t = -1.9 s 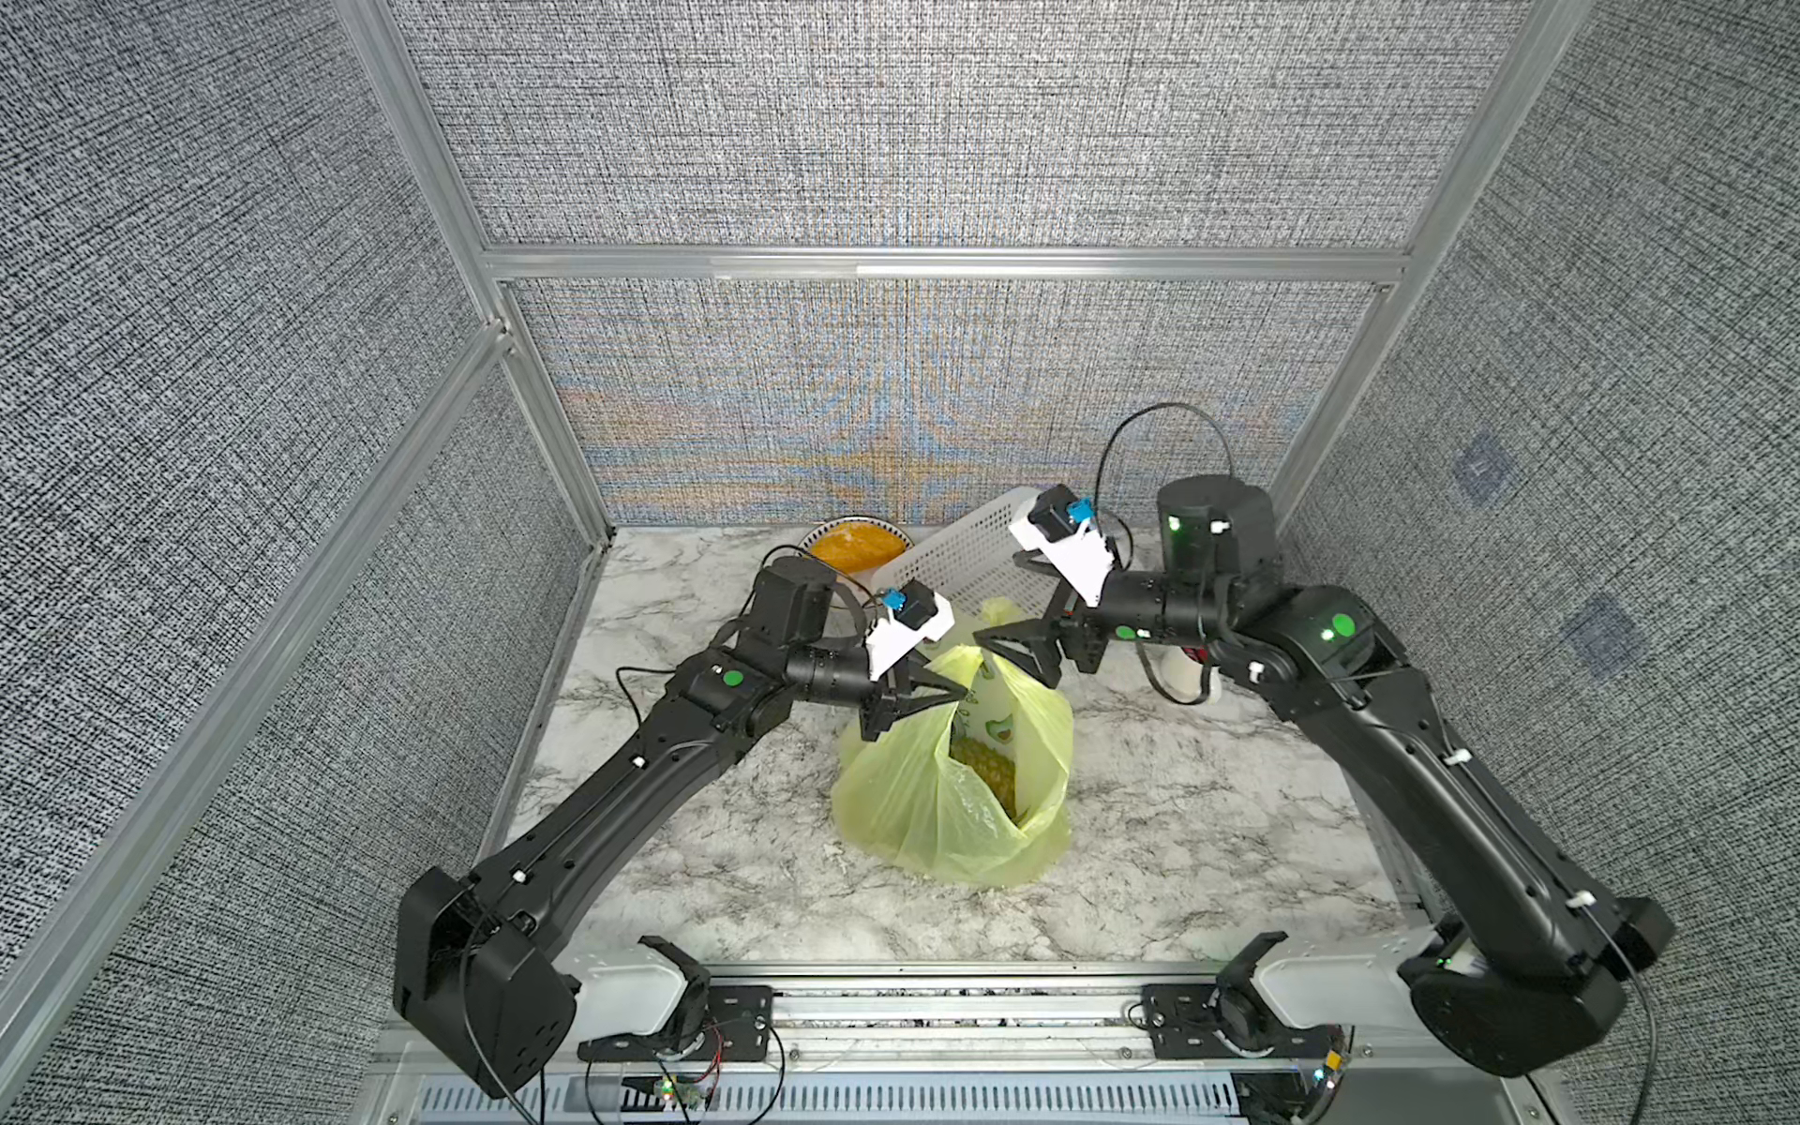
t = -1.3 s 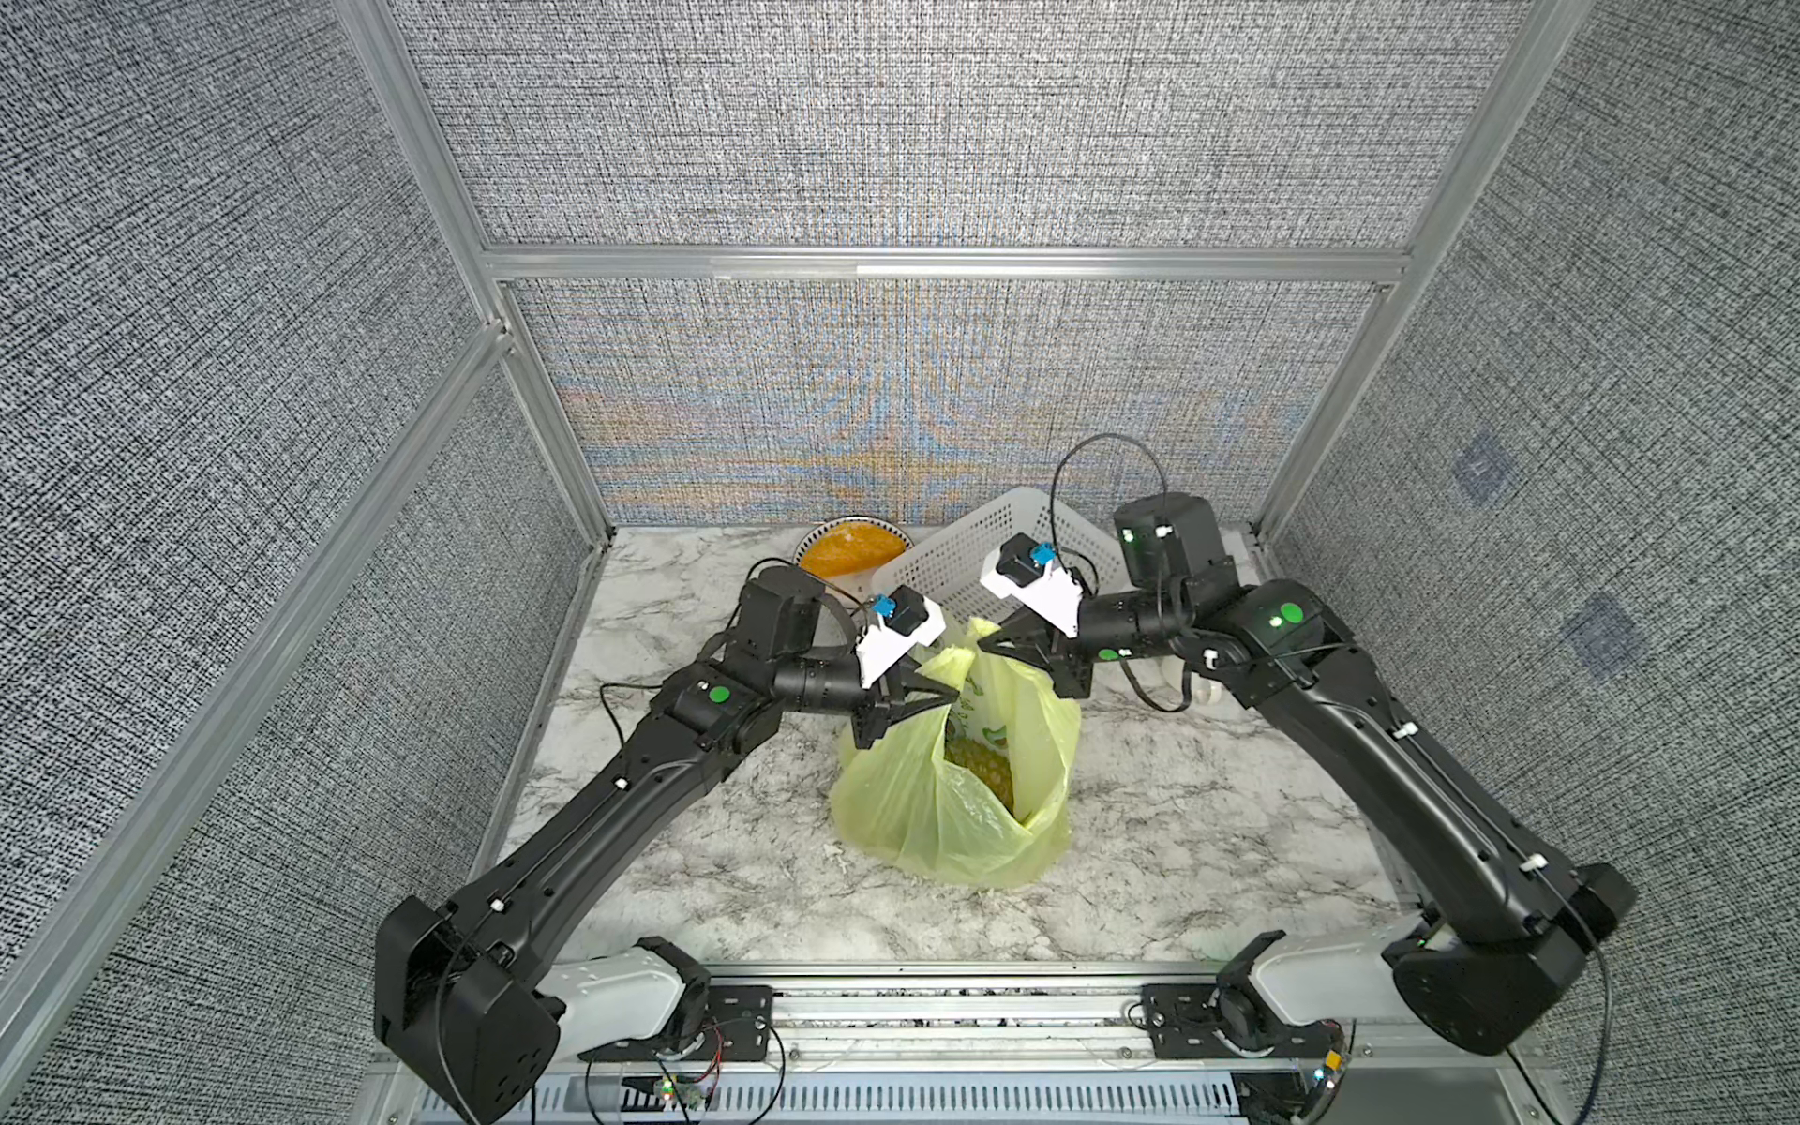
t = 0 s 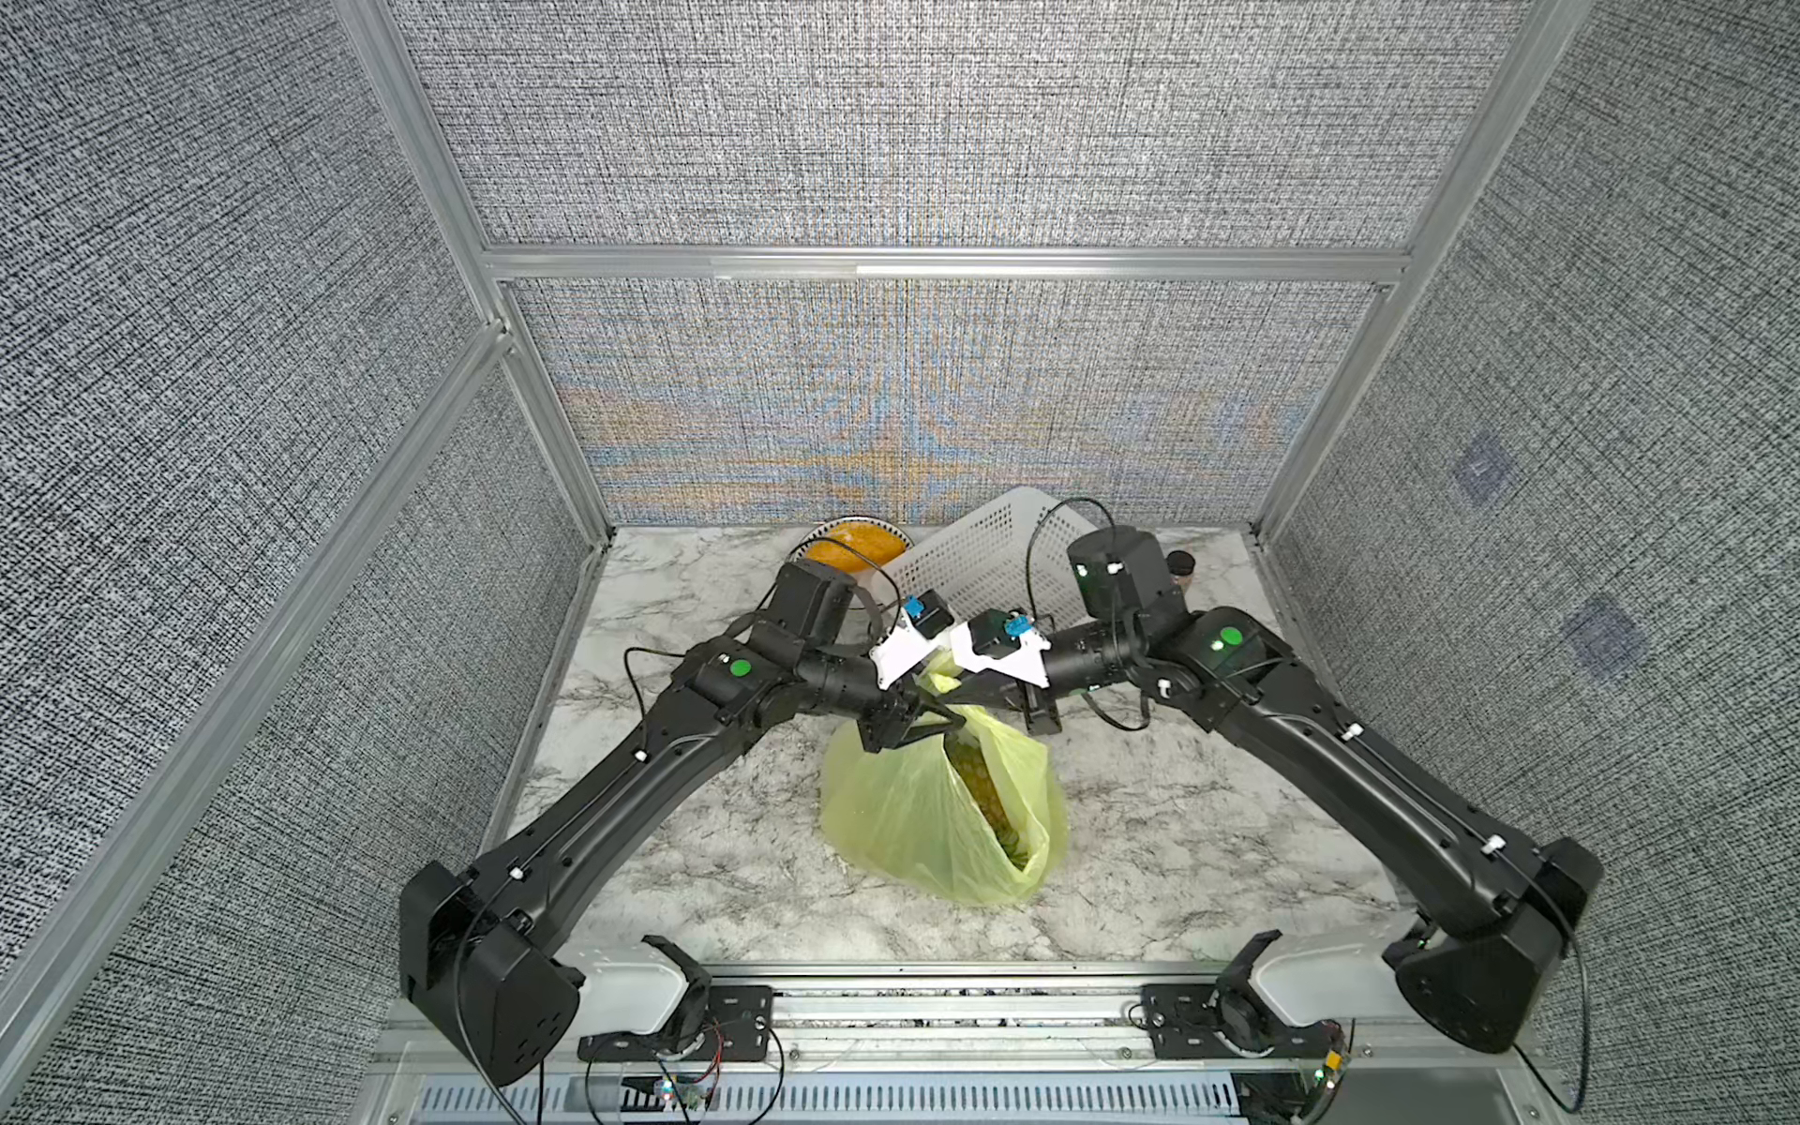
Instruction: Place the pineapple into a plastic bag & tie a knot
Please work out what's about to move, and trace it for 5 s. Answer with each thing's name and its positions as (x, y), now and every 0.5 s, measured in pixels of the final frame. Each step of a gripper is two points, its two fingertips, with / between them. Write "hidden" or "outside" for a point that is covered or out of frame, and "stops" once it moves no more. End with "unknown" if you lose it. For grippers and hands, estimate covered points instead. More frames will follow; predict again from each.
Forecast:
robot's left gripper: (953, 699)/(962, 722) (963, 713)/(963, 714) (965, 705)/(965, 706) (969, 703)/(969, 704) (955, 686)/(963, 708) (927, 648)/(954, 715) (974, 650)/(989, 712) (981, 681)/(982, 686) (959, 680)/(960, 681) stops
robot's right gripper: (937, 697)/(937, 696) (952, 703)/(954, 650) (963, 628)/(984, 616) (950, 658)/(967, 646) (957, 648)/(957, 648) (956, 641)/(956, 640) (954, 639)/(955, 639) (954, 640)/(954, 639) (972, 620)/(973, 620) (965, 709)/(966, 708) (1008, 714)/(1009, 713)

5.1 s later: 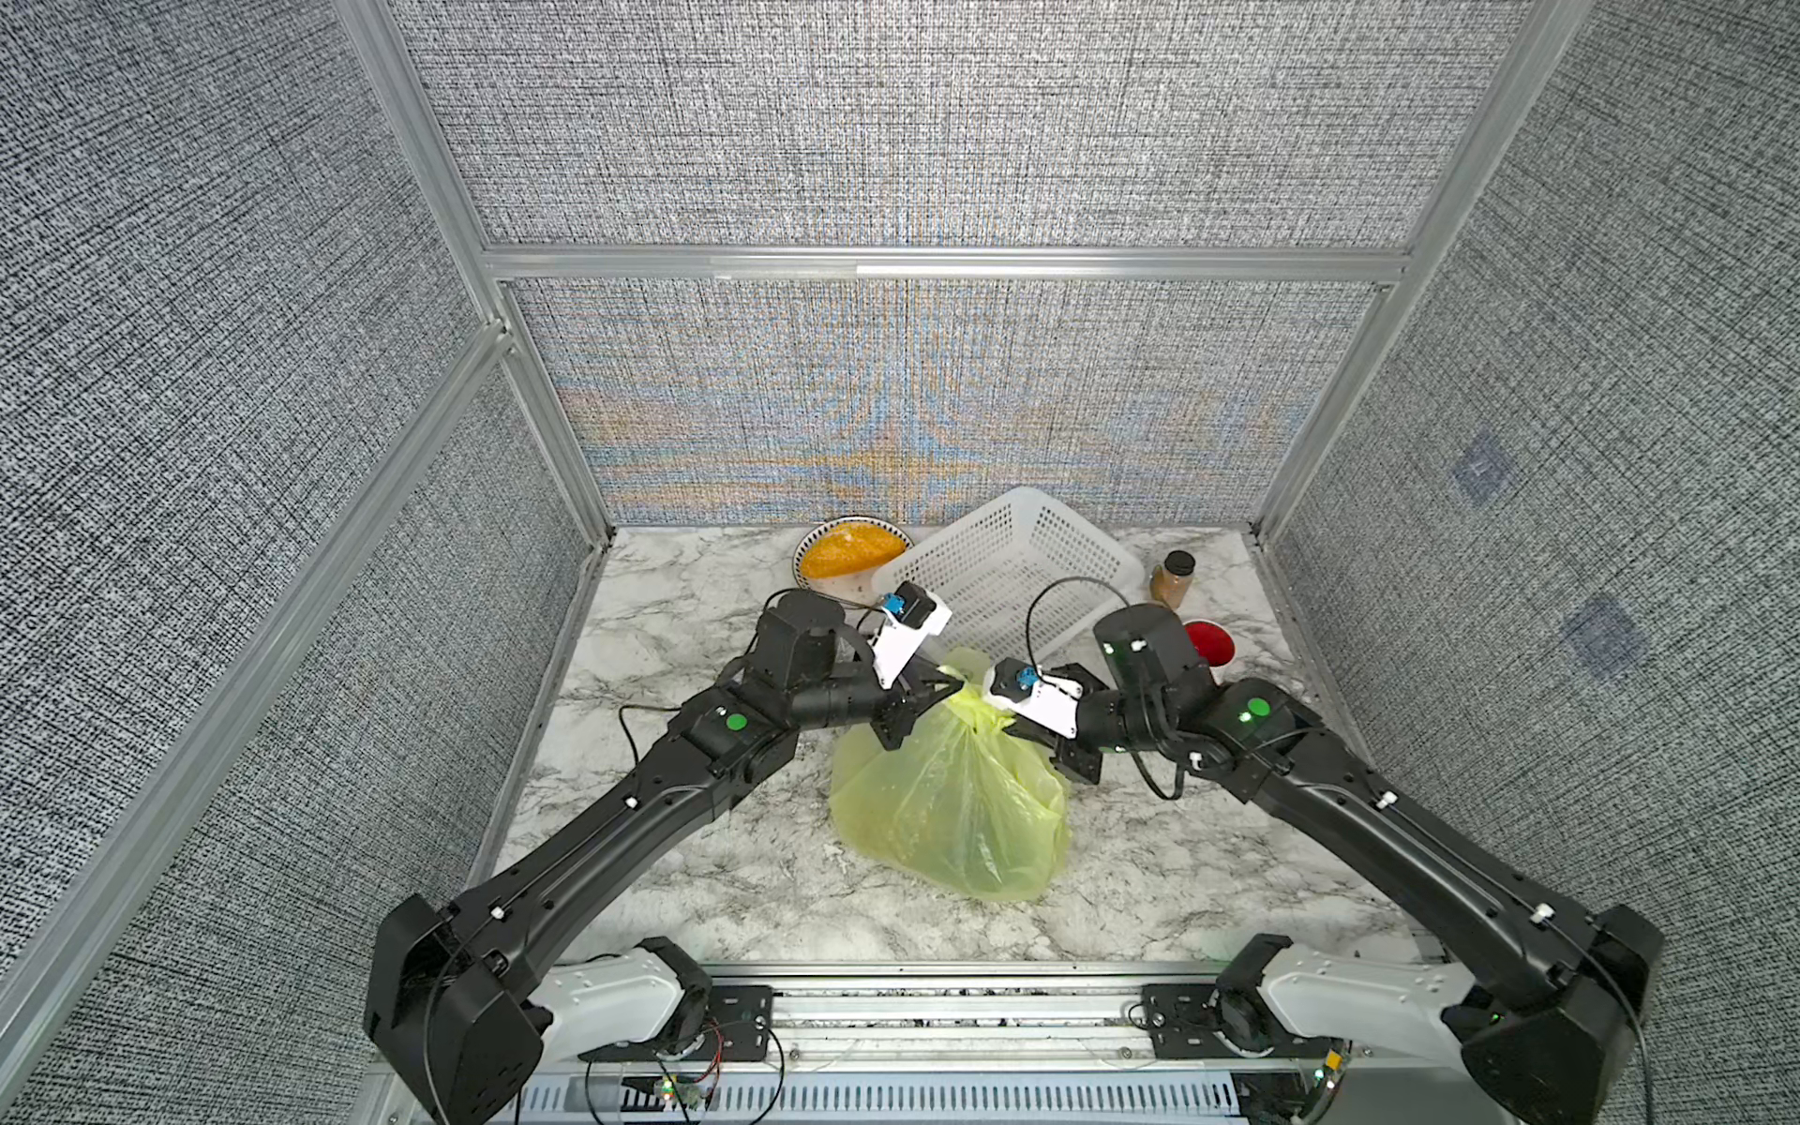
robot's left gripper: (960, 680)/(960, 681) (958, 677)/(971, 694) (951, 677)/(972, 724) (973, 702)/(976, 741) (962, 736)/(962, 738) (968, 723)/(968, 724) (956, 719)/(966, 740) (954, 720)/(967, 746) (960, 732)/(961, 733) stops
robot's right gripper: (1005, 729)/(1005, 728) (983, 752)/(983, 751) (978, 759)/(978, 758) (974, 762)/(974, 761) (970, 767)/(971, 766) (949, 770)/(949, 769) (957, 752)/(958, 751) (957, 765)/(958, 764) (958, 765)/(970, 729) (989, 667)/(1006, 663) (985, 703)/(999, 723)

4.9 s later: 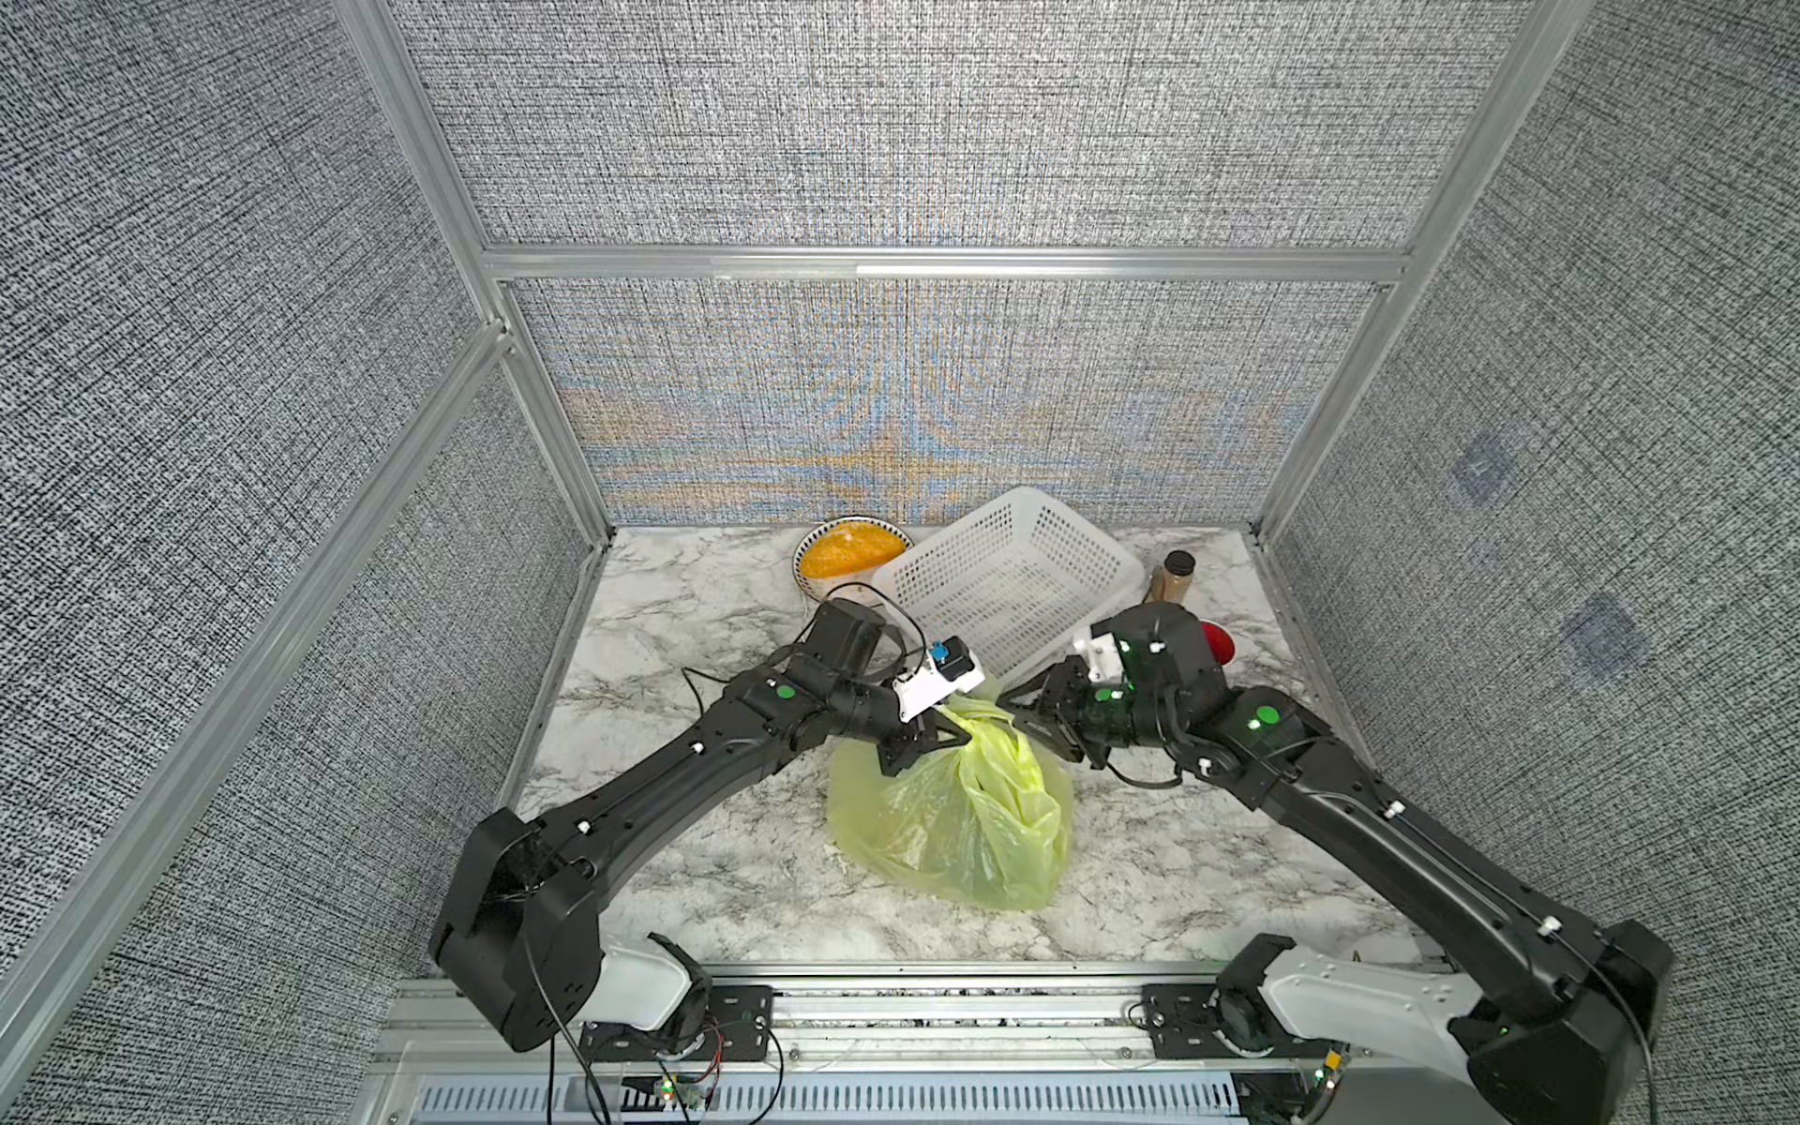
robot's left gripper: (968, 738)/(968, 739) (970, 740)/(970, 741) (969, 752)/(969, 753) (975, 756)/(976, 757) (961, 760)/(965, 769) (931, 676)/(954, 720) (925, 744)/(942, 769) (983, 809)/(994, 829) (914, 671)/(935, 703) (927, 704)/(937, 741) (901, 697)/(913, 731)
robot's right gripper: (998, 700)/(1013, 719) (969, 738)/(982, 759) (969, 728)/(982, 786) (956, 709)/(958, 756) (960, 729)/(960, 730) (969, 722)/(969, 723) (965, 690)/(966, 691) (962, 701)/(963, 702) (965, 715)/(966, 715) (938, 722)/(944, 725) (919, 720)/(927, 726)

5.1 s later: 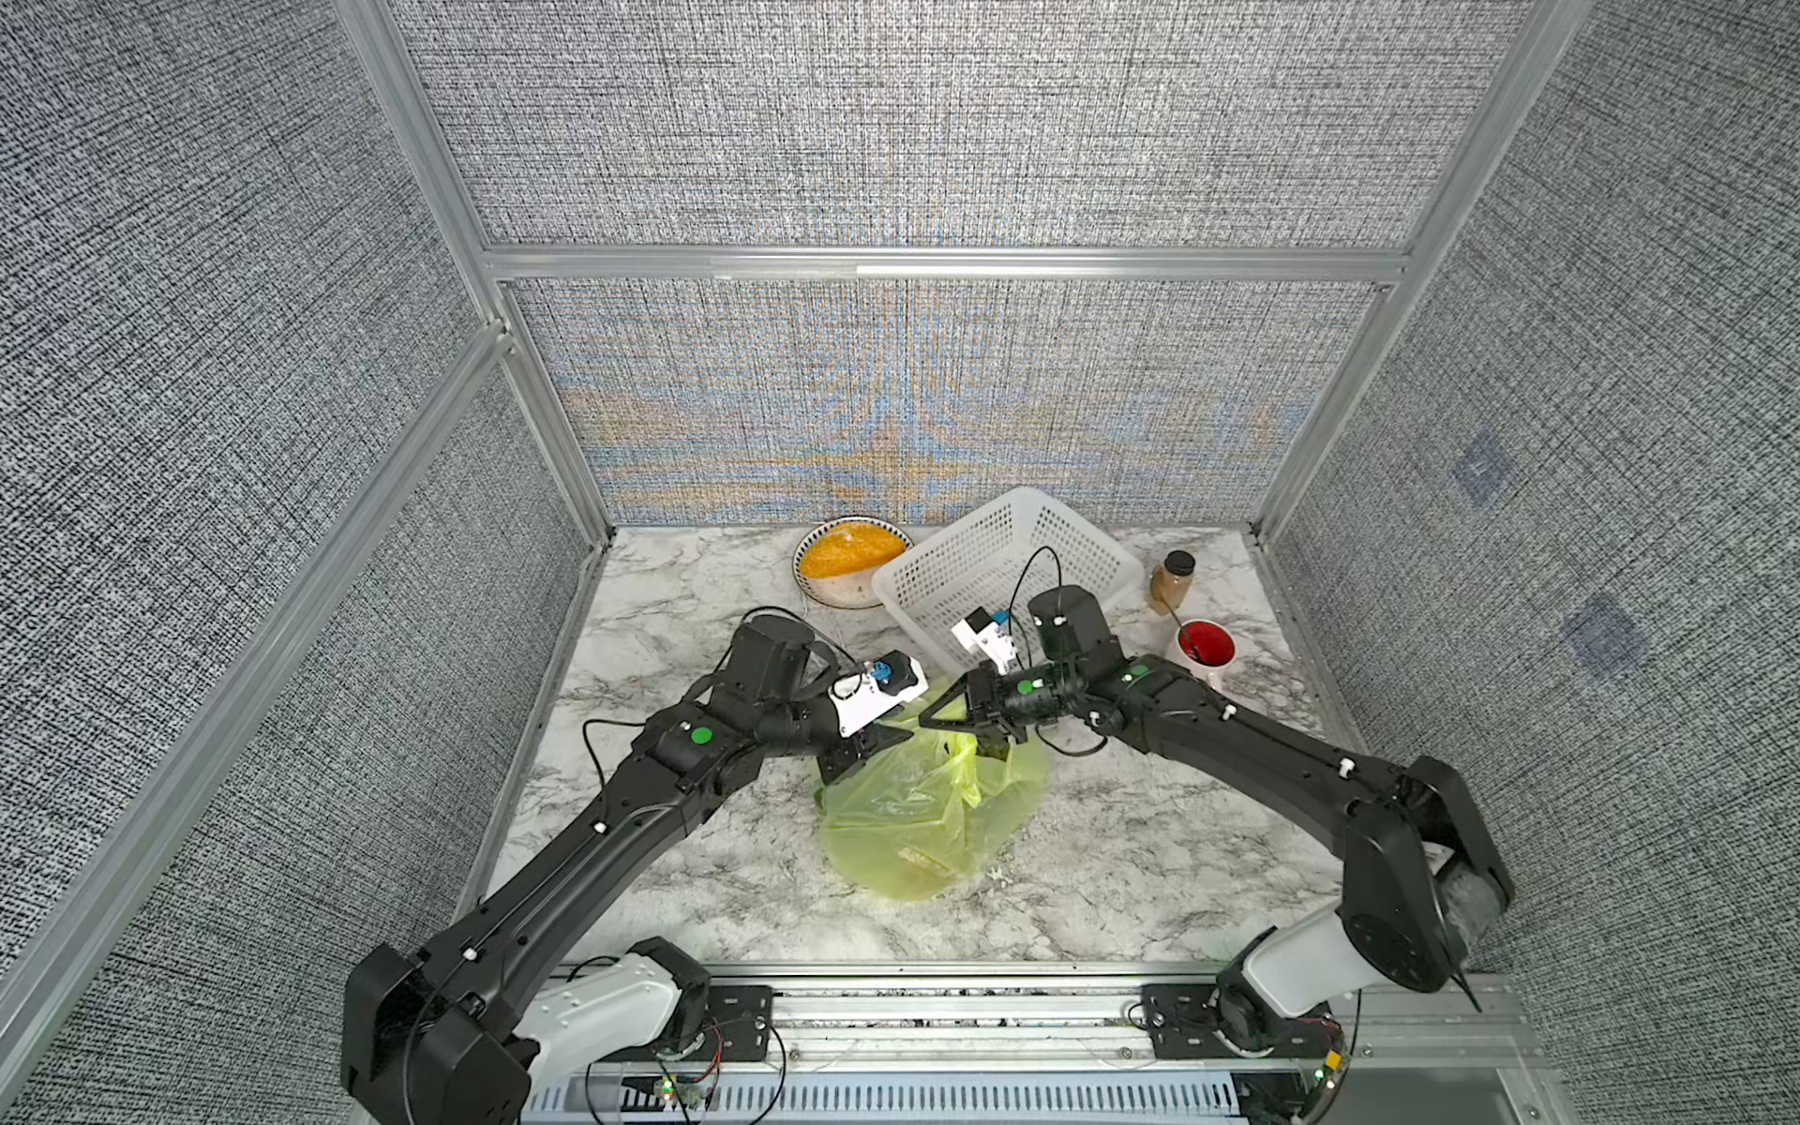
robot's left gripper: (901, 711)/(909, 733) (905, 708)/(917, 741) (918, 761)/(919, 765) (928, 773)/(930, 783) (898, 742)/(907, 759) (903, 737)/(910, 745) (919, 730)/(933, 750) (922, 732)/(928, 741) stops
robot's right gripper: (919, 721)/(927, 726) (917, 726)/(924, 732) (908, 721)/(921, 731) (904, 732)/(908, 735) (914, 728)/(915, 729) (914, 726)/(915, 727) (908, 729)/(908, 730) (905, 727)/(906, 727) (933, 692)/(949, 705) (951, 773)/(974, 777) (965, 761)/(965, 761)

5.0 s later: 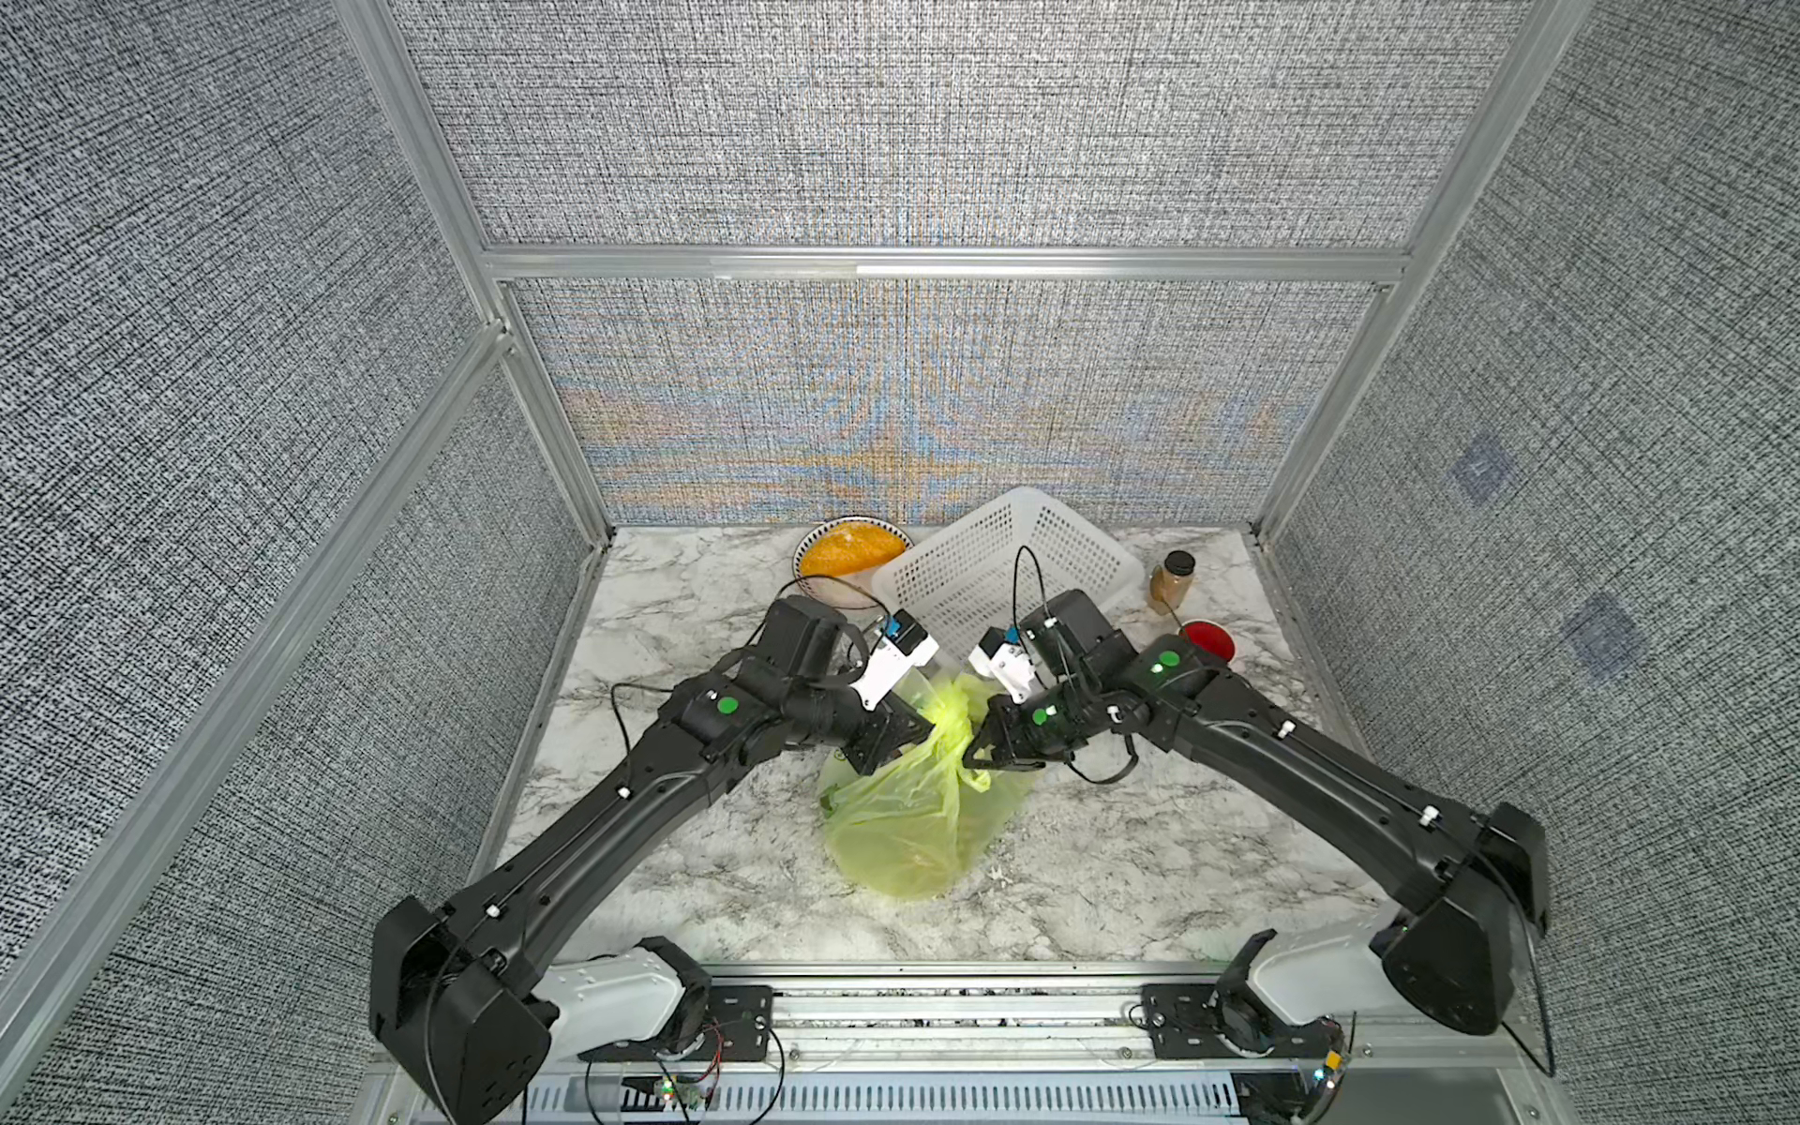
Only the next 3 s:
robot's left gripper: (928, 727)/(929, 728) (861, 727)/(862, 727) (801, 743)/(802, 744) (773, 723)/(829, 745) (660, 707)/(739, 702) (660, 697)/(731, 691) (688, 675)/(755, 678)
robot's right gripper: (965, 762)/(965, 762) (1020, 760)/(1021, 760) (1075, 789)/(1076, 789) (1066, 707)/(1125, 714) (1142, 733)/(1198, 735) (1138, 700)/(1190, 695) (1143, 680)/(1209, 676)

